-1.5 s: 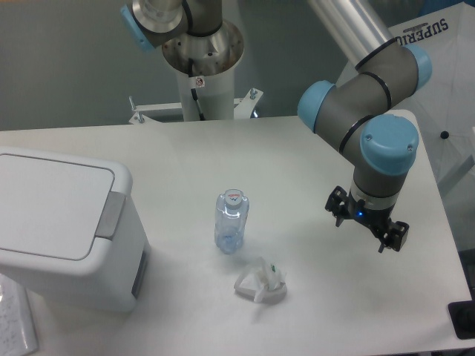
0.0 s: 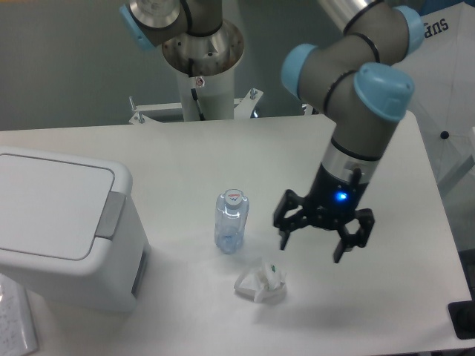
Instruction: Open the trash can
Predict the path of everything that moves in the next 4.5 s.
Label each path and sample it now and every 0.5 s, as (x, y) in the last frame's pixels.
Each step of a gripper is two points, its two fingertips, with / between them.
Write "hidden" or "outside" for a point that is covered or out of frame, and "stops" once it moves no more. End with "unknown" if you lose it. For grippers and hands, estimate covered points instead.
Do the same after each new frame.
gripper: (336, 259)/(286, 247) (259, 256)/(205, 238) (205, 247)/(150, 225) (175, 237)/(122, 212) (167, 242)/(115, 217) (166, 246)/(114, 221) (166, 247)/(114, 222) (193, 250)/(134, 225) (281, 260)/(224, 245) (356, 261)/(304, 245)

